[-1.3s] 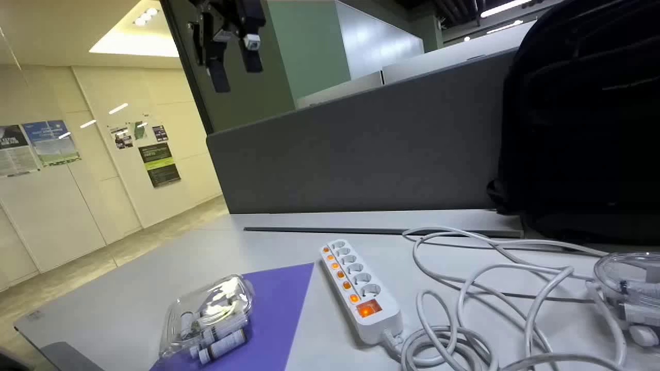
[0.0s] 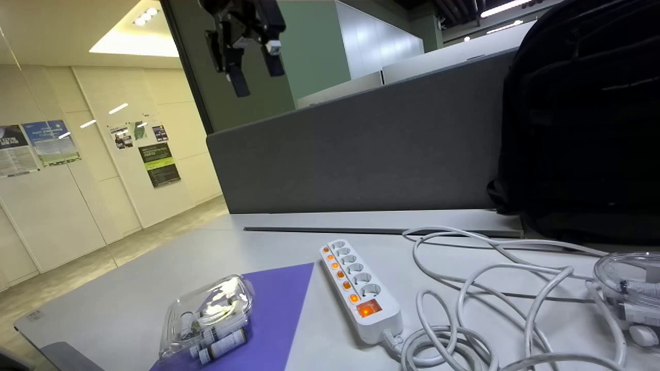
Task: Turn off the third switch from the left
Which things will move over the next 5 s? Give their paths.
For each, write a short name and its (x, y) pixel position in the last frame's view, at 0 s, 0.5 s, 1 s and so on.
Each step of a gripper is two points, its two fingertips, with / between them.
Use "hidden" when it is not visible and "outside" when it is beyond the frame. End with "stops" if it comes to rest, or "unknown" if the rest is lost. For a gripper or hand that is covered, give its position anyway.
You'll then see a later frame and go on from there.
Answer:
gripper: (278, 75)/(246, 94) (333, 139)/(302, 152) (328, 203)/(315, 205) (322, 220)/(322, 220) (325, 224)/(325, 224) (330, 242)/(330, 242) (336, 256)/(336, 256) (336, 261)/(336, 261) (335, 267)/(334, 267) (334, 267)/(334, 267) (335, 257)/(335, 257)

